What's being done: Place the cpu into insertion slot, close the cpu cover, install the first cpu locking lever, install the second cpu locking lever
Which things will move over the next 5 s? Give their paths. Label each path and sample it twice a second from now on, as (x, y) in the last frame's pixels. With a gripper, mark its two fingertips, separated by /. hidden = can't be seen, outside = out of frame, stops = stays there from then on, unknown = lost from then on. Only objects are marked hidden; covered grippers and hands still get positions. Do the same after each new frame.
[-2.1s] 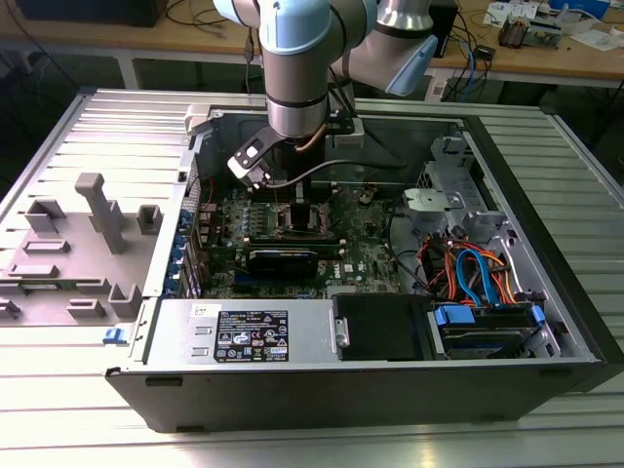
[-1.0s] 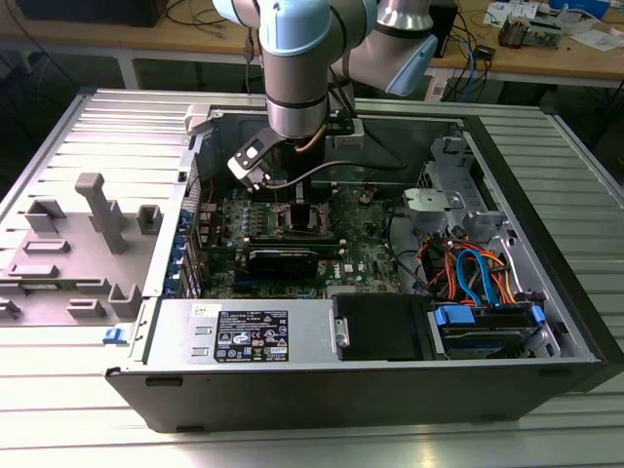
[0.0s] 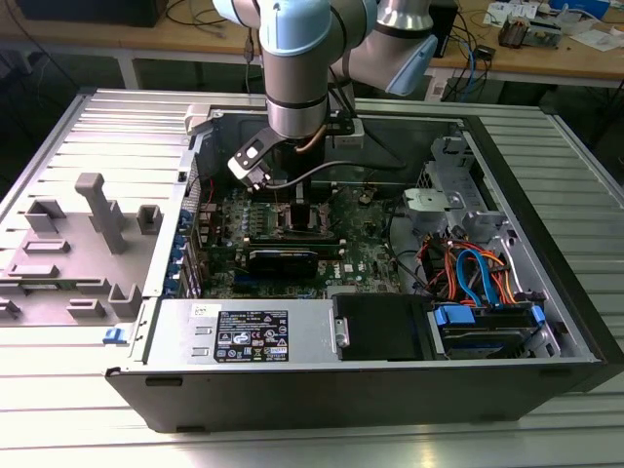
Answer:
gripper: (300, 231)/(300, 212) (300, 231)/(300, 212) (300, 232)/(300, 210) (301, 232)/(300, 210) (301, 231)/(300, 208) (301, 228)/(300, 206) (302, 224)/(301, 211) (302, 219)/(302, 216) stops

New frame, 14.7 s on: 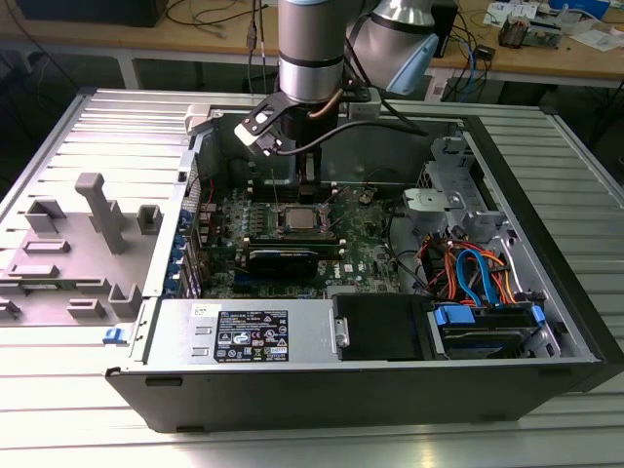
gripper: (306, 202)/(306, 202) (307, 202)/(307, 202) (307, 202)/(307, 202) (307, 200)/(307, 200) (308, 197)/(308, 197) (308, 194)/(308, 194) (308, 194)/(308, 194) (311, 194)/(311, 194) stops

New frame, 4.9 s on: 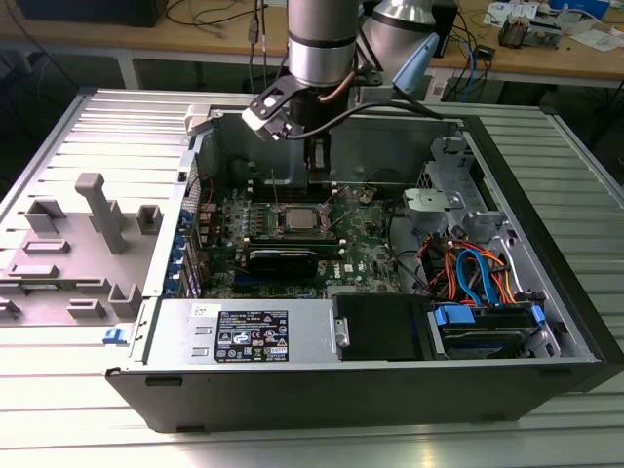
gripper: (314, 192)/(314, 192) (318, 192)/(318, 192) (324, 192)/(324, 192) (325, 192)/(325, 192) (325, 190)/(325, 190) (326, 190)/(326, 189) (329, 190)/(329, 189) stops

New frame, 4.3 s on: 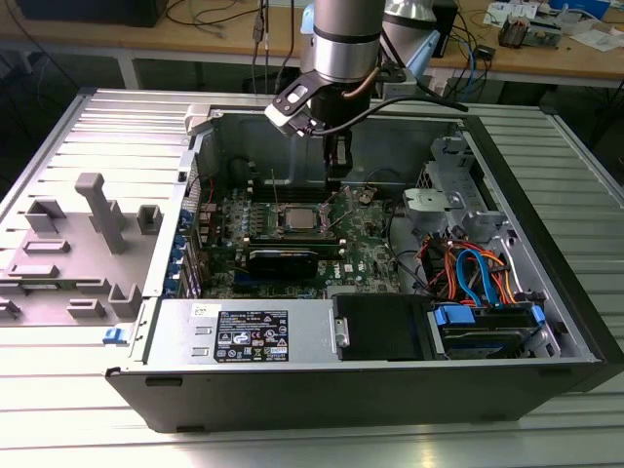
gripper: (332, 190)/(332, 190) (332, 190)/(332, 190) (332, 190)/(332, 190) (332, 189)/(332, 189) (333, 186)/(333, 186) (333, 186)/(333, 186) (338, 186)/(338, 186) (342, 186)/(342, 186) stops

